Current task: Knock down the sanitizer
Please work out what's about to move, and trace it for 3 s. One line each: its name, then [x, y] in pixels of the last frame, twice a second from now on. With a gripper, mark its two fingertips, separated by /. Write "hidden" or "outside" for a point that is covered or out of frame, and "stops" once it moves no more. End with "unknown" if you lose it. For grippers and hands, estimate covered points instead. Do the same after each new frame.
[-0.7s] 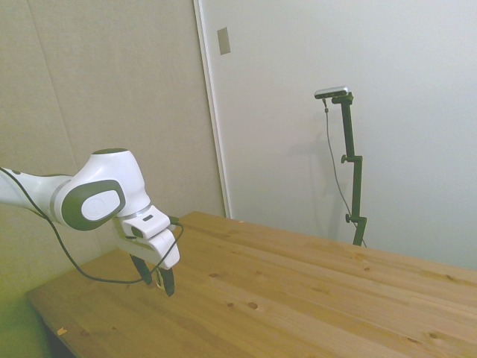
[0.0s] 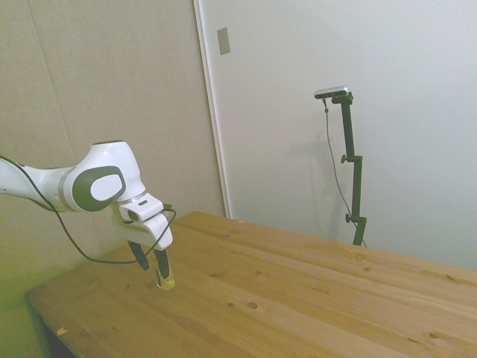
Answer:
clear sanitizer pump bottle: [162, 266] [162, 266] [162, 266] [176, 265] [189, 264] stops
robot gripper: [146, 269]/[165, 278] [146, 270]/[159, 275] [150, 270]/[156, 273] [169, 264]/[172, 265] [193, 254]/[195, 255] [202, 248]/[204, 249] [197, 248]/[200, 248]

